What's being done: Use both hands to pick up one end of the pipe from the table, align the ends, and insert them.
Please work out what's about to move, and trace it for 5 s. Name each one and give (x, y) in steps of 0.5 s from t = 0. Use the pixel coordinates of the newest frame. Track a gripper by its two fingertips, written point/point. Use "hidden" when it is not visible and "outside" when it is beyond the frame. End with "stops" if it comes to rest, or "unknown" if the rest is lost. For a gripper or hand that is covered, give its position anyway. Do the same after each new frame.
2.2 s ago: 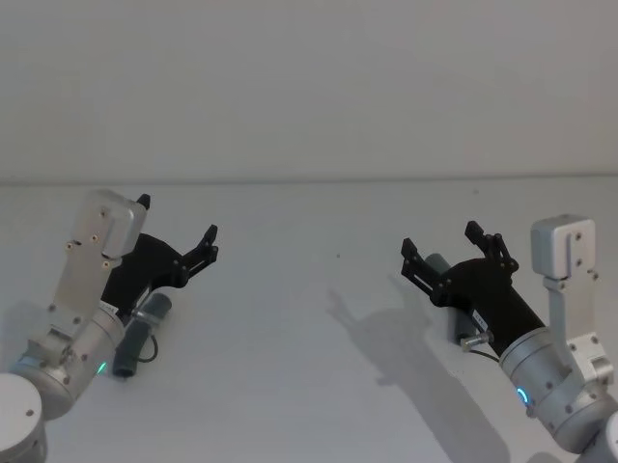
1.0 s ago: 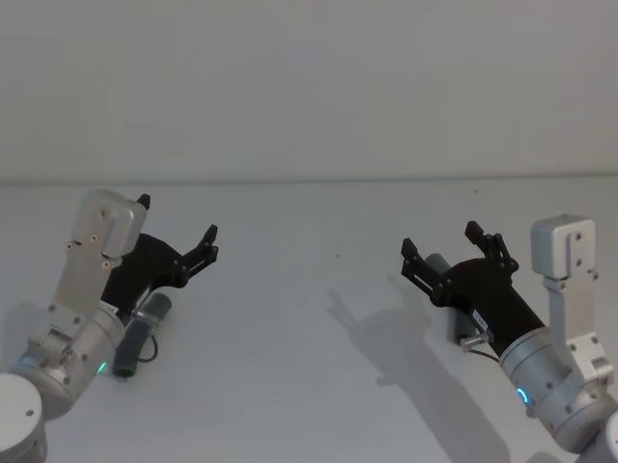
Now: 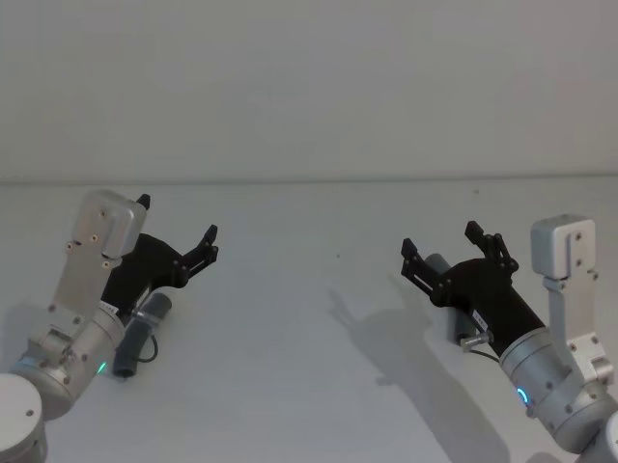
robot's left gripper: (150, 198)/(213, 229) (150, 198)/(213, 229) (150, 198)/(213, 229) (147, 201)/(210, 231) (139, 217)/(202, 248) (128, 238)/(193, 268) (115, 254)/(184, 275) (105, 269)/(173, 278) (99, 277)/(168, 289) (99, 292)/(168, 305) (99, 307)/(167, 316)
robot's right gripper: (406, 242)/(469, 224) (406, 242)/(469, 223) (406, 242)/(469, 224) (405, 244)/(468, 225) (403, 265)/(464, 245) (399, 280)/(460, 258) (398, 284)/(459, 262) stops

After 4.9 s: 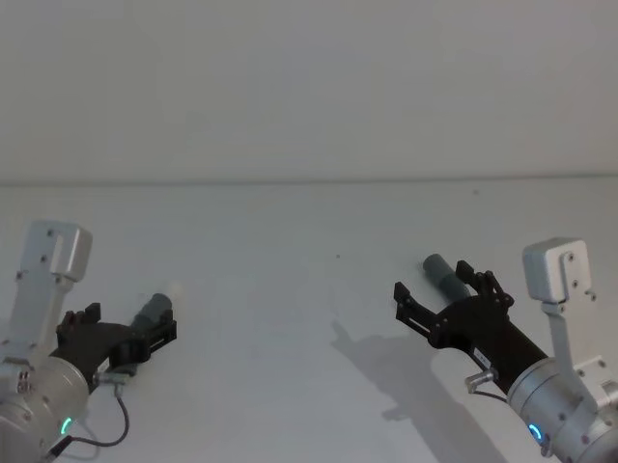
robot's left gripper: (99, 306)/(167, 315) (103, 300)/(170, 311) (111, 299)/(176, 311) (112, 301)/(176, 315) (113, 308)/(177, 320) (115, 310)/(178, 321) (116, 308)/(179, 318) (118, 311)/(180, 321) (123, 313)/(182, 320) (139, 314)/(169, 318) (143, 315)/(164, 318)

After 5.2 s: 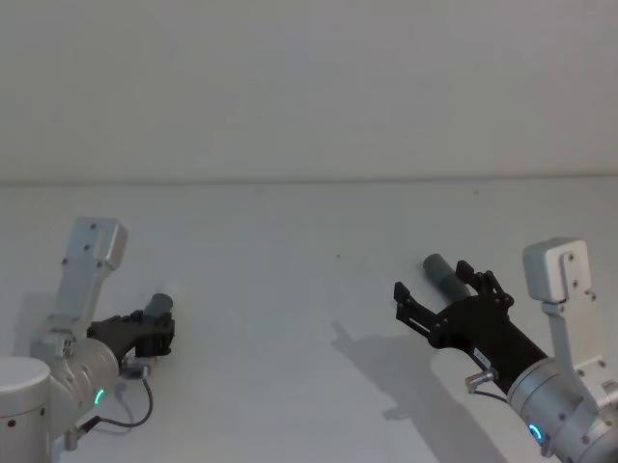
robot's right gripper: (398, 286)/(458, 263) (410, 280)/(470, 257) (433, 266)/(493, 250) (435, 263)/(492, 251) (424, 265)/(479, 253) (421, 268)/(476, 256) (431, 285)/(487, 275) (435, 291)/(491, 282) stops

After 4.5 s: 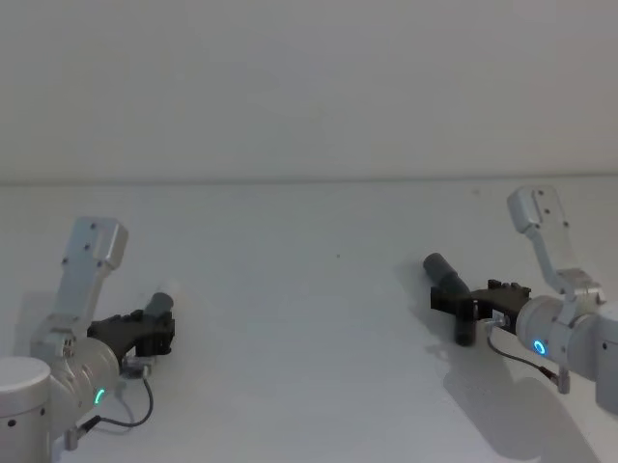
gray hose with white connector: (150, 329) (150, 329) (150, 329) (150, 329) (150, 329) (150, 329) (150, 329) (151, 329) (159, 320) (167, 300) (170, 287)
gray corrugated hose: (455, 297) (455, 297) (455, 297) (456, 297) (458, 297) (459, 297) (459, 297) (459, 296) (463, 295) (468, 295) (469, 295)
robot's left gripper: (143, 315)/(164, 317) (143, 315)/(164, 317) (143, 315)/(164, 317) (143, 315)/(164, 317) (143, 315)/(164, 317) (143, 315)/(164, 317) (143, 315)/(164, 317) (143, 315)/(164, 317) (152, 308)/(173, 312) (162, 281)/(182, 288) (166, 271)/(185, 279)
robot's right gripper: (435, 291)/(489, 282) (434, 291)/(488, 281) (433, 295)/(488, 284) (438, 296)/(480, 287) (452, 294)/(468, 291) (454, 294)/(466, 291) (455, 294)/(466, 291) (454, 294)/(466, 291) (459, 299)/(471, 296) (465, 303)/(476, 299) (464, 306)/(475, 301)

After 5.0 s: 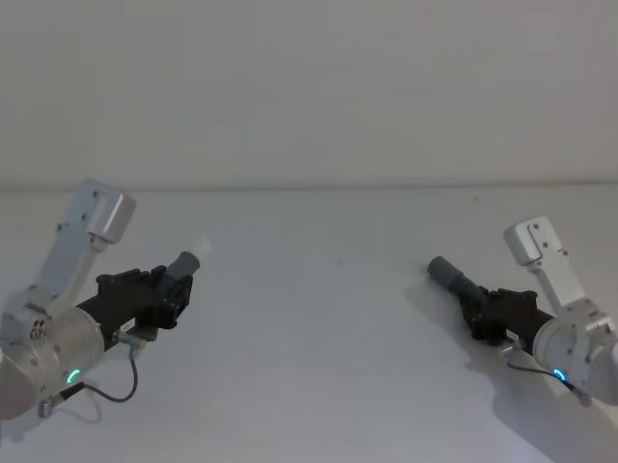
gray hose with white connector: (170, 287) (176, 286) (180, 284) (180, 282) (185, 281) (195, 281) (214, 295) (227, 311) (236, 327) (242, 332) (249, 331)
gray corrugated hose: (469, 295) (466, 288) (466, 267) (460, 262) (443, 285) (423, 316) (419, 324) (416, 330) (410, 334) (407, 336) (402, 335)
robot's left gripper: (166, 271)/(185, 279) (175, 270)/(194, 278) (179, 269)/(198, 277) (180, 267)/(198, 275) (185, 261)/(202, 272) (201, 265)/(216, 278) (222, 278)/(234, 293) (237, 296)/(247, 313) (245, 313)/(251, 331) (252, 317)/(257, 336) (259, 318)/(264, 337)
robot's right gripper: (464, 306)/(475, 301) (458, 299)/(468, 294) (461, 261)/(471, 257) (455, 258)/(465, 252) (433, 287)/(441, 279) (415, 317)/(421, 306) (413, 327)/(418, 314) (410, 334)/(414, 321) (405, 337)/(409, 323) (401, 339)/(405, 325) (397, 338)/(400, 324)

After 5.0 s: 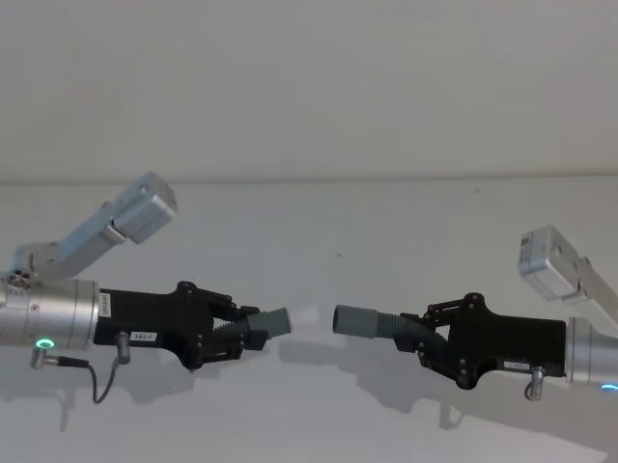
gray hose with white connector: (249, 331) (253, 333) (255, 334) (255, 335) (256, 336) (256, 337) (257, 339) (257, 343) stops
gray corrugated hose: (402, 335) (398, 334) (396, 334) (395, 334) (393, 334) (393, 334) (390, 335) stops
robot's left gripper: (259, 318)/(264, 337) (263, 320)/(268, 339) (264, 322)/(269, 340) (264, 322)/(269, 341) (265, 324)/(270, 342) (265, 324)/(271, 343) (266, 327)/(271, 345) (267, 331)/(272, 350) stops
robot's right gripper: (397, 338)/(400, 324) (393, 337)/(397, 322) (390, 337)/(393, 323) (389, 337)/(392, 323) (388, 337)/(391, 323) (387, 337)/(391, 323) (385, 339)/(387, 324) stops

